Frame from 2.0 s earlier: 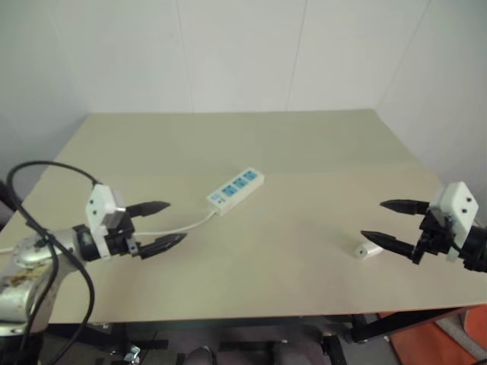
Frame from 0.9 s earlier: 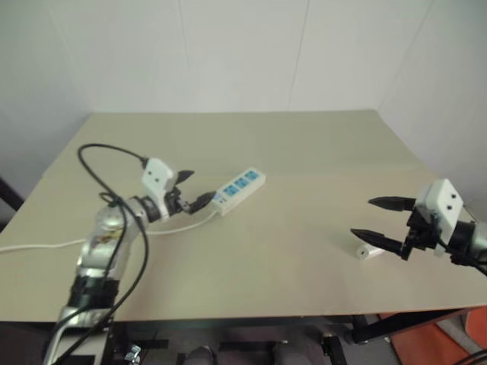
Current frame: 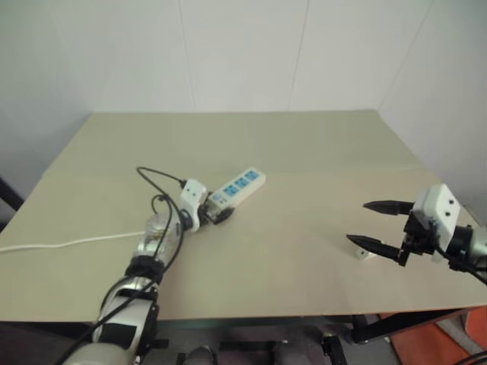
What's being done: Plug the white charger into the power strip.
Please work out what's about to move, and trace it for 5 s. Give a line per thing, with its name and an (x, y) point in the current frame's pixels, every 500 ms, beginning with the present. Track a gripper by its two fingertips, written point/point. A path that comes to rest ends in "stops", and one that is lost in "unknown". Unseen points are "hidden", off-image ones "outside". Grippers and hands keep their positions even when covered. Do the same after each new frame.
white power strip with blue sockets: (237, 191) (243, 192) (248, 197) (268, 236) (276, 250) stops
white charger: (371, 249) (376, 253) (377, 254) (377, 254) (377, 254) (377, 254) (377, 254) hidden (305, 211) (266, 217) (260, 222)
left gripper: (214, 192)/(234, 208) (223, 195)/(241, 208) (227, 197)/(243, 213) (242, 225)/(251, 251) (248, 236)/(255, 265) stops
right gripper: (362, 205)/(345, 235) (361, 200)/(343, 232) (361, 199)/(343, 231) (366, 202)/(349, 234) (370, 221)/(369, 256) (365, 232)/(378, 268) (359, 238)/(374, 278) (361, 249)/(368, 268) (294, 202)/(293, 216) (257, 205)/(253, 217) (251, 209)/(246, 220)

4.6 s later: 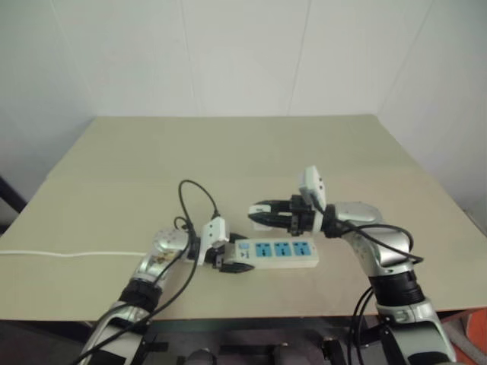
white power strip with blue sockets: (277, 253) (276, 253) (275, 253) (274, 253) (273, 253) (272, 253) (272, 253) (271, 253) (269, 254) (262, 256) (258, 257)
white charger: (261, 217) (259, 223) (258, 228) (257, 231) (255, 235) (255, 235) (256, 233) (256, 238) (255, 239) (251, 242) (245, 244)
left gripper: (248, 238)/(255, 267) (247, 238)/(254, 267) (246, 237)/(253, 267) (245, 237)/(252, 267) (244, 237)/(252, 267) (243, 237)/(251, 267) (243, 238)/(250, 268) (242, 238)/(250, 268) (240, 239)/(248, 268) (234, 241)/(241, 271) (230, 243)/(237, 272)
right gripper: (253, 205)/(247, 216) (251, 210)/(246, 221) (249, 216)/(245, 226) (249, 219)/(245, 230) (247, 223)/(243, 234) (247, 223)/(242, 235) (247, 221)/(243, 233) (247, 226)/(244, 238) (247, 228)/(244, 241) (243, 232)/(241, 245) (237, 233)/(235, 247)

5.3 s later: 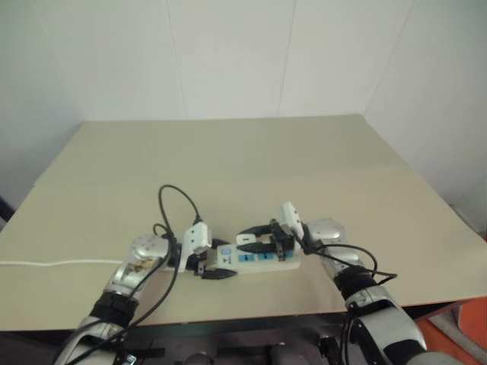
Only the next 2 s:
left gripper: (231, 243)/(238, 272) (232, 243)/(239, 273) (242, 241)/(247, 274) (231, 229)/(232, 263) (198, 221)/(200, 255)
right gripper: (238, 233)/(236, 247) (240, 236)/(237, 253) (254, 233)/(254, 261) (292, 219)/(293, 250) (322, 216)/(319, 245)

